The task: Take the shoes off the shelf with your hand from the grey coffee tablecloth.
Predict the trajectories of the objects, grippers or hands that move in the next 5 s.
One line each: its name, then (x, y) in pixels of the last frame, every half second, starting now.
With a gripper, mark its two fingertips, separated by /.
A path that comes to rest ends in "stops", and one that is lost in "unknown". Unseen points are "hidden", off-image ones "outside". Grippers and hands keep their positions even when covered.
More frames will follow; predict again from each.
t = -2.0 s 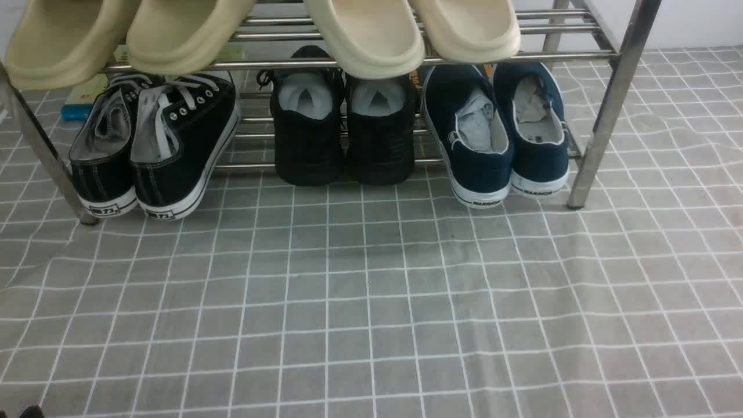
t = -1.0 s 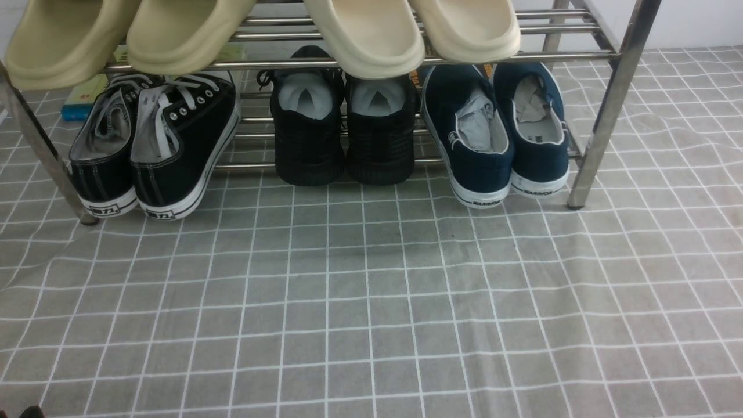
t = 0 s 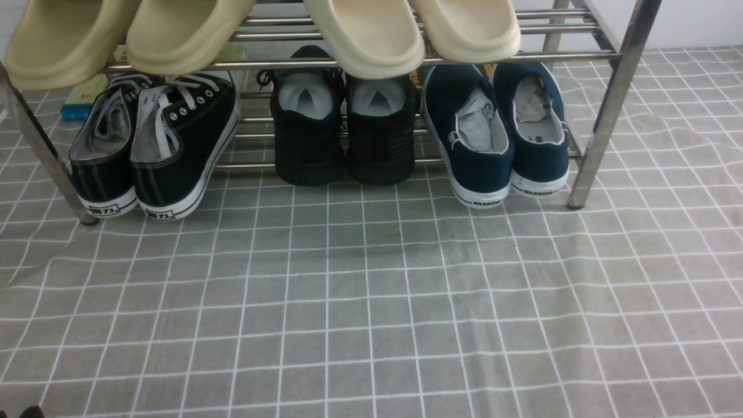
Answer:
navy slip-on shoe: (467, 135) (467, 135) (467, 135) (467, 135) (469, 135) (474, 137) (480, 138) (507, 166) (493, 269) (464, 264) (470, 261)
robot's right gripper: outside outside outside (628, 282)/(634, 282) (472, 159)/(500, 145) (445, 172)/(471, 153) (467, 167)/(471, 164) (496, 186)/(501, 183) (467, 320)/(471, 316) (444, 293)/(449, 289) (443, 297)/(459, 286)

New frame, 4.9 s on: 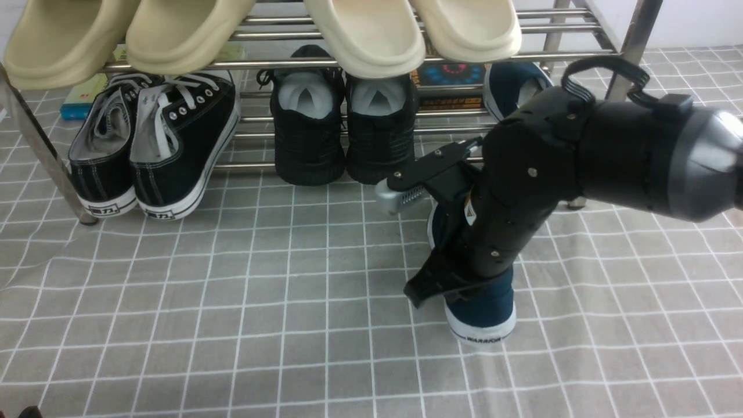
navy slip-on shoe: (470, 258) (468, 274) stops
navy slip-on shoe: (535, 127) (535, 127) (534, 129) (541, 148) (583, 230) (577, 248) (553, 262) (544, 271) stops
robot's right gripper: (446, 294)/(454, 288) (471, 215)/(507, 191) (515, 148)/(551, 132) (531, 167)/(535, 165) (591, 236)/(595, 235) (563, 268)/(567, 266) (536, 285)/(544, 281) (534, 272)/(561, 262) (717, 243)/(717, 243) (709, 286)/(709, 286) (708, 290)/(710, 289)

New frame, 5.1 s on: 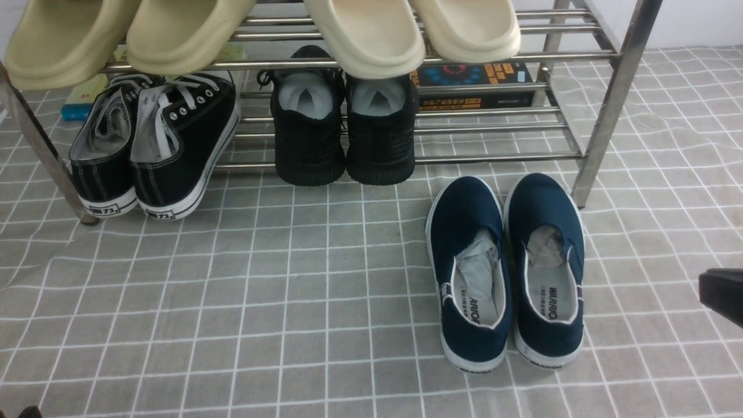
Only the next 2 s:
robot's right gripper: (706, 293)/(708, 292) outside outside stops

